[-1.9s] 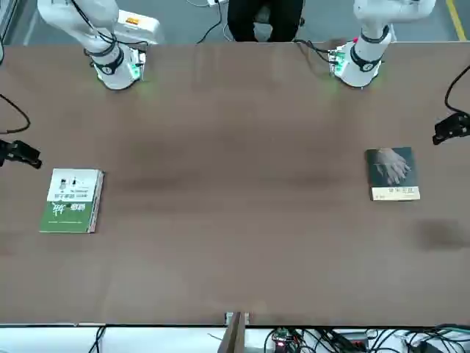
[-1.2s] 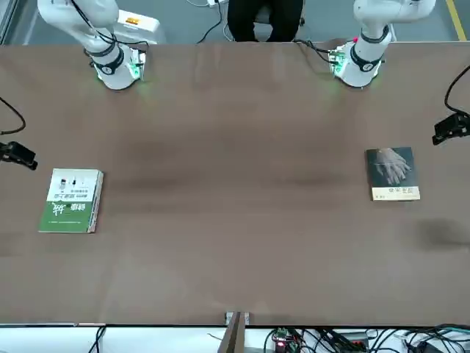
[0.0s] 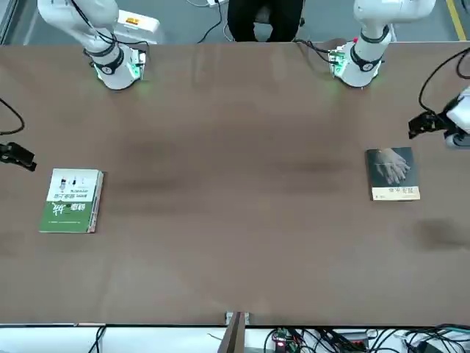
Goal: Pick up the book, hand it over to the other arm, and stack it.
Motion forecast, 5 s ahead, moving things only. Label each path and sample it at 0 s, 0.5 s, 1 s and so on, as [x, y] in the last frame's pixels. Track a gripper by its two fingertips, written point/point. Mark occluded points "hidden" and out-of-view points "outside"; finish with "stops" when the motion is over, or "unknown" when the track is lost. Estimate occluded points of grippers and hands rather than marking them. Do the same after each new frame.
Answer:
right gripper: [409, 133]/[411, 138] [410, 133]/[413, 138] [419, 138]/[422, 141] [421, 145]/[432, 150] [423, 152]/[442, 159] [423, 157]/[447, 166] [420, 158]/[442, 168] [416, 160]/[437, 170] [413, 162]/[432, 172] [412, 163]/[430, 174] [413, 167]/[430, 178]

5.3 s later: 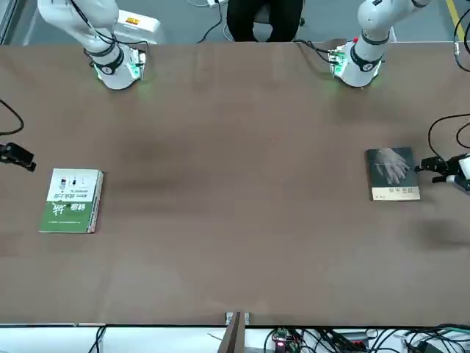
right gripper: [414, 170]/[432, 181] [416, 173]/[433, 184] [414, 176]/[429, 187] [413, 180]/[427, 190] [411, 181]/[424, 191] [409, 182]/[421, 192] [408, 183]/[418, 193] [407, 184]/[417, 194] [405, 185]/[416, 194] [403, 185]/[413, 195] [400, 186]/[410, 195]

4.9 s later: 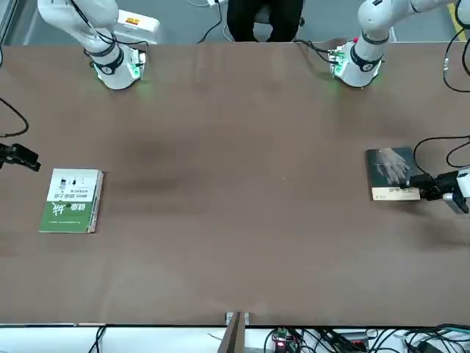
dark book with hands on cover: [393, 174] [393, 174] [393, 174] [391, 173] [390, 173] [388, 172] [387, 171] [388, 171] [389, 169] [383, 167] [376, 165]
left gripper: [40, 164]/[37, 171] [40, 164]/[37, 171] [40, 164]/[37, 171] [40, 164]/[37, 171] [40, 164]/[37, 171] [40, 164]/[37, 171] [40, 164]/[37, 171] [40, 164]/[37, 171] [40, 164]/[37, 171] [46, 163]/[43, 169] [53, 161]/[50, 167]
right gripper: [400, 186]/[410, 195] [399, 185]/[410, 193] [400, 183]/[410, 192] [400, 183]/[408, 191] [399, 183]/[406, 190] [398, 184]/[404, 188] [401, 182]/[405, 186] [402, 182]/[406, 185] [404, 180]/[408, 184] [398, 180]/[403, 184] [392, 180]/[396, 184]

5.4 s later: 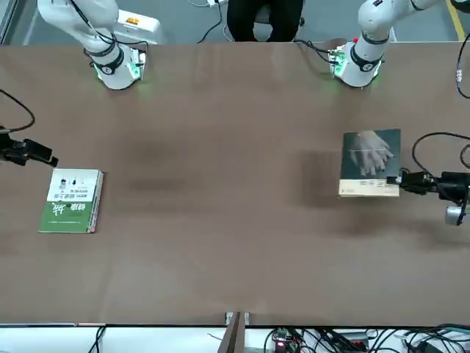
dark book with hands on cover: [370, 163] [348, 162] [323, 162] [297, 164] [270, 167] [231, 165] [214, 163] [205, 163] [200, 161] stops
left gripper: [58, 160]/[55, 165] [68, 152]/[66, 157] [84, 148]/[82, 152] [93, 146]/[92, 150] [93, 150]/[88, 158] [101, 149]/[105, 158] [115, 149]/[120, 154] [119, 143]/[126, 146] [124, 138]/[131, 147] [127, 139]/[134, 149] [132, 140]/[139, 150]
right gripper: [386, 180]/[390, 184] [364, 181]/[368, 185] [339, 182]/[343, 186] [314, 184]/[318, 188] [287, 185]/[291, 189] [248, 180]/[252, 184] [230, 179]/[234, 182] [221, 178]/[225, 182] [216, 177]/[220, 181] stops

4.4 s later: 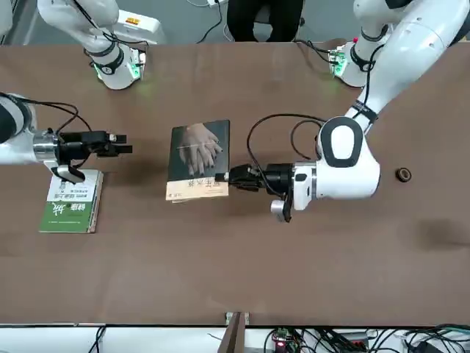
left gripper: [126, 139]/[133, 149] [130, 140]/[137, 150] [142, 139]/[149, 150] [154, 143]/[161, 154] [167, 147]/[173, 157] [178, 147]/[181, 157] [185, 146]/[187, 155] [193, 146]/[193, 155] [200, 147]/[197, 154] stops

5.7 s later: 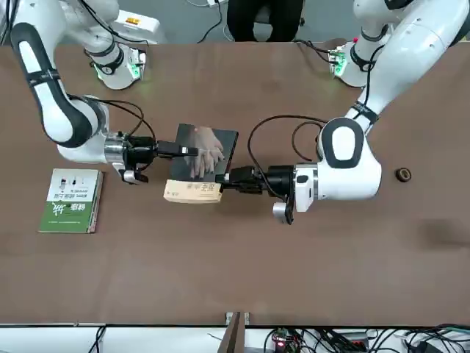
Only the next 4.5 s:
dark book with hands on cover: [201, 164] [181, 167] [161, 171] [138, 174] [102, 176] [74, 184] [63, 185] [57, 185] [56, 187] [55, 189]
left gripper: [198, 152]/[195, 155] [178, 155]/[175, 158] [158, 158]/[155, 161] [135, 161]/[131, 164] [100, 164]/[97, 167] [73, 171]/[70, 174] [63, 174]/[60, 177] [56, 175]/[53, 178] [53, 177]/[51, 180] [53, 179]/[51, 182]
right gripper: [215, 179]/[221, 188] [217, 180]/[224, 189] [219, 181]/[227, 191] [225, 184]/[234, 195] [242, 194]/[252, 205] [253, 194]/[266, 204] [271, 192]/[292, 203] [287, 194]/[308, 204] [303, 196]/[323, 204] [322, 199]/[343, 205]

